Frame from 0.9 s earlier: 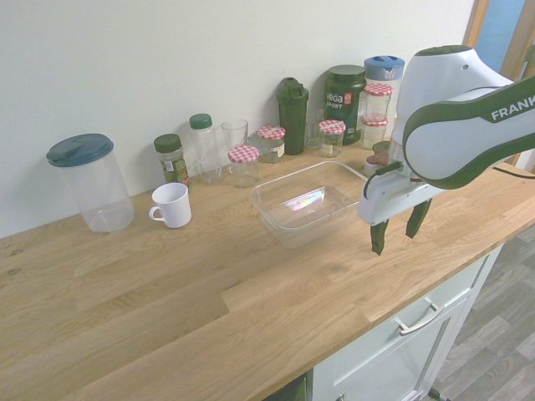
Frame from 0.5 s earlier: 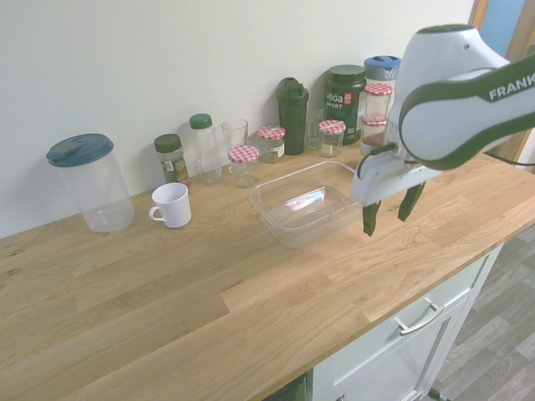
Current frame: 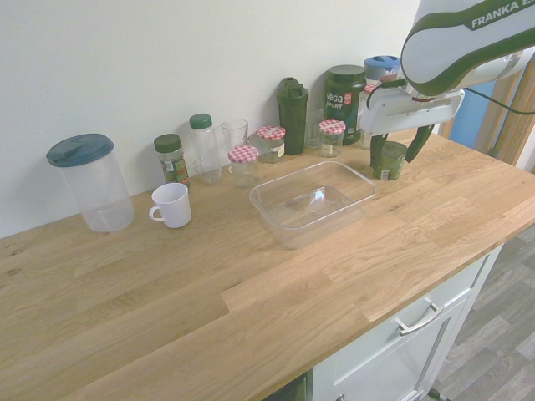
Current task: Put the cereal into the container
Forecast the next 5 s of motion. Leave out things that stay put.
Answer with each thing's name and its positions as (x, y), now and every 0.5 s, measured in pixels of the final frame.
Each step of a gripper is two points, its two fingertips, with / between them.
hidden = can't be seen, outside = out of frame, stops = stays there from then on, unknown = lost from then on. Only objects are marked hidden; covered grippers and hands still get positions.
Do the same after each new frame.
dark green cereal cup: (389, 160) (389, 160) (388, 160) (387, 160) (385, 160) (383, 149) (380, 138) (357, 149) (321, 176) (299, 194) (293, 202)
robot gripper: (374, 168)/(408, 161) (392, 169)/(423, 164) (386, 170)/(416, 165) (379, 171)/(408, 165) (371, 171)/(400, 166) (368, 159)/(397, 155) (366, 148)/(394, 144) (343, 160)/(372, 155) (307, 190)/(337, 181) (285, 209)/(314, 198) (280, 216)/(309, 206)

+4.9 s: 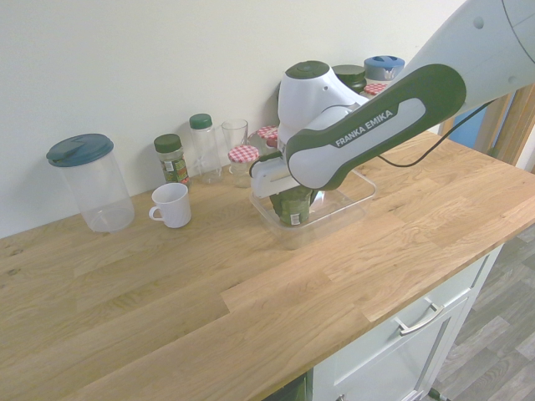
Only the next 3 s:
robot gripper: (280, 216)/(308, 206) (281, 216)/(310, 206) (281, 217)/(313, 205) (284, 215)/(316, 204) (289, 213)/(323, 200) (310, 196)/(345, 182) (334, 176)/(370, 162)

